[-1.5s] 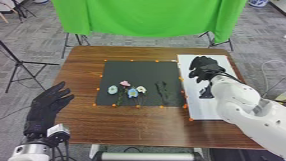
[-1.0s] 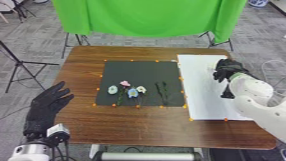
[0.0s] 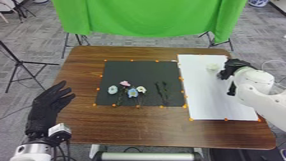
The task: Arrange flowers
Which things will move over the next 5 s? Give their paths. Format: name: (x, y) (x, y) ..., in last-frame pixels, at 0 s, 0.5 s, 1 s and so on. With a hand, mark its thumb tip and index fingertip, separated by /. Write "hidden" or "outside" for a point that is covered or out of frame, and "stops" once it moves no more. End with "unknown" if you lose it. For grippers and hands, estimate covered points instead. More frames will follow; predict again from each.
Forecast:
blue-grey flower: (220, 76) hidden hidden hidden hidden hidden hidden hidden hidden hidden (160, 80)
right hand: (222, 78)/(219, 74) (219, 79)/(216, 74) (215, 80)/(212, 75) (204, 70)/(199, 64) (157, 72)/(153, 67) (160, 79)/(156, 75) (161, 80)/(158, 76) (160, 82)/(157, 77) (160, 83)/(156, 78) (158, 83)/(155, 78) (158, 81)/(154, 77)

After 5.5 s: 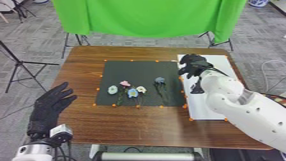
large white flower: hidden (213, 68) hidden hidden (213, 68) (213, 69) (213, 73) (214, 76) (214, 77) (213, 78) (201, 80)
right hand: (180, 73)/(181, 63) (208, 71)/(208, 65) (209, 76)/(209, 70) (212, 76)/(211, 70) (214, 77)/(211, 72) (213, 77)/(210, 72) (212, 69)/(208, 63) (210, 77)/(208, 72) (210, 77)/(207, 71) (210, 77)/(207, 71) (201, 80)/(197, 75)

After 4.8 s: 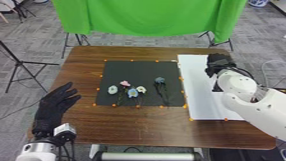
large white flower: (213, 79) (185, 82) (175, 93) (175, 88) (174, 90) (172, 91) (171, 91) stops
left hand: (80, 97)/(76, 91) (80, 96)/(76, 90) (80, 96)/(76, 90) (81, 96)/(77, 90) (81, 96)/(77, 90) (81, 96)/(77, 90) (81, 97)/(77, 91) (81, 98)/(77, 93) (81, 100)/(77, 94) (78, 100)/(74, 94) (70, 98)/(64, 91)
right hand: (210, 77)/(206, 71) (187, 84)/(183, 80) (176, 95)/(171, 91) (177, 91)/(172, 86) (176, 92)/(170, 88) (174, 94)/(169, 90) (174, 94)/(168, 90) (175, 93)/(167, 89) (184, 85)/(179, 78) (194, 78)/(194, 69) (203, 80)/(206, 73)

